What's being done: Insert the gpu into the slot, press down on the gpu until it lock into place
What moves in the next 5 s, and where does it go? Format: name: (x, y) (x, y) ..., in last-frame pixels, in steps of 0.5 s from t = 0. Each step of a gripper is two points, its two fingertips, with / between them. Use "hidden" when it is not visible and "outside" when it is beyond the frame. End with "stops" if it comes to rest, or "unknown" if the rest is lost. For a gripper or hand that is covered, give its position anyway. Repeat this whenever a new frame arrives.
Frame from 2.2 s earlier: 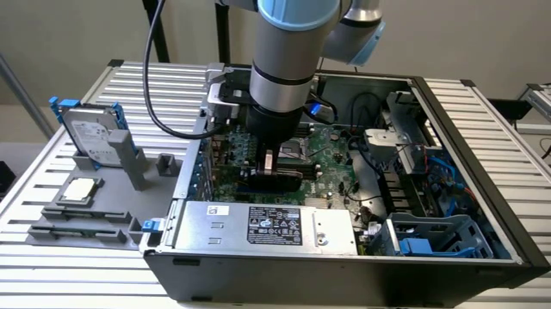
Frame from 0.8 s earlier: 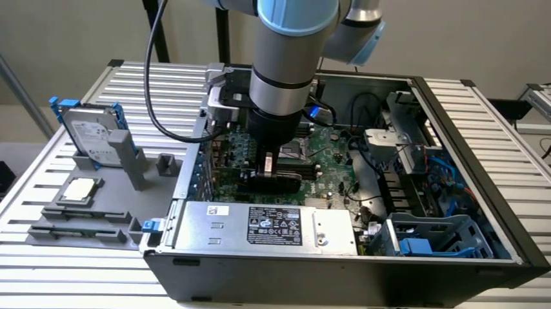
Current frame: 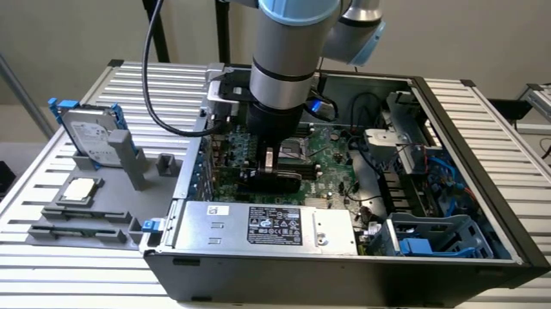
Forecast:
gripper: (261, 169)/(261, 179) (261, 161)/(261, 171) (260, 153)/(260, 163) (253, 156)/(253, 156) (245, 156)/(245, 156) (237, 155)/(237, 155) (229, 155)/(229, 156) (222, 156)/(222, 156) (219, 158)/(219, 159) stops

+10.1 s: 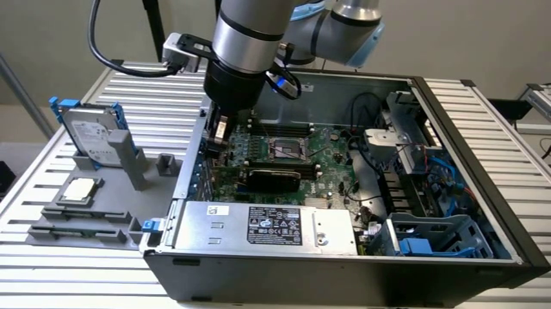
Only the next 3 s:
gripper: (213, 153)/(213, 153) (213, 153)/(213, 153) (215, 151)/(215, 152) (223, 152)/(223, 153) (234, 154)/(234, 154) (248, 155)/(248, 155) (259, 155)/(259, 155)

